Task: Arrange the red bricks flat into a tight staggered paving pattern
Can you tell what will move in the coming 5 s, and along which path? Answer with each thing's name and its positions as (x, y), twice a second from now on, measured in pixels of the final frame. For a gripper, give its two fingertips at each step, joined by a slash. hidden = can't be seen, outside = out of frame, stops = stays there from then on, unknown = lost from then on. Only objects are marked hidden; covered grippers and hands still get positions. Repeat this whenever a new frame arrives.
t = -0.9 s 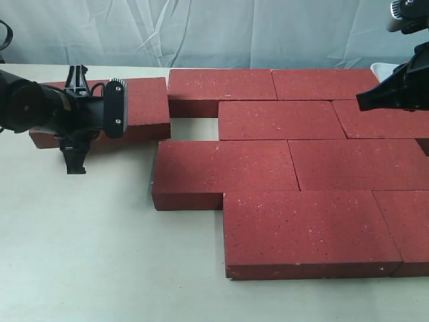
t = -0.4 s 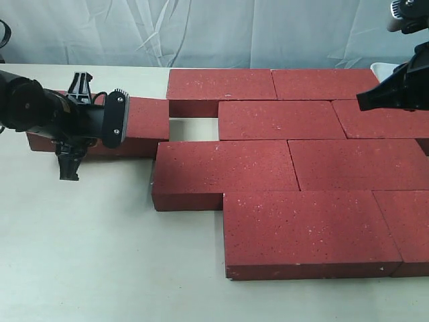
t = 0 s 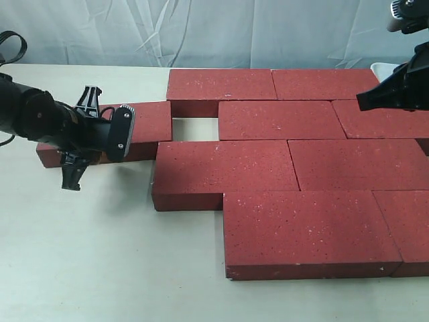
red brick: (105, 133) (105, 133) (105, 133) (105, 133) (122, 131) (143, 130) (156, 128) stops
robot's left gripper: (109, 137)/(105, 157) (67, 85)/(69, 124) (10, 124)/(11, 124) (30, 120)/(31, 120) (49, 116)/(49, 116) (76, 111)/(76, 111) (107, 109)/(108, 109) (28, 72)/(55, 76) outside outside outside

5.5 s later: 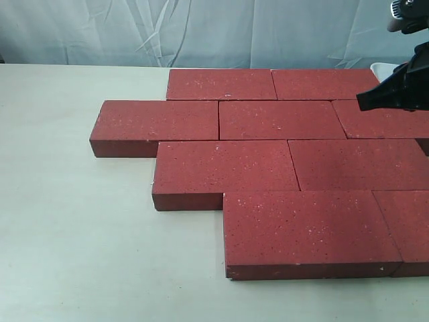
robot's right gripper: (382, 93)/(382, 93) (382, 93)/(382, 93) (382, 93)/(382, 93) (382, 93)/(382, 93) (382, 93)/(382, 93) (382, 91)/(382, 91) outside outside outside outside outside

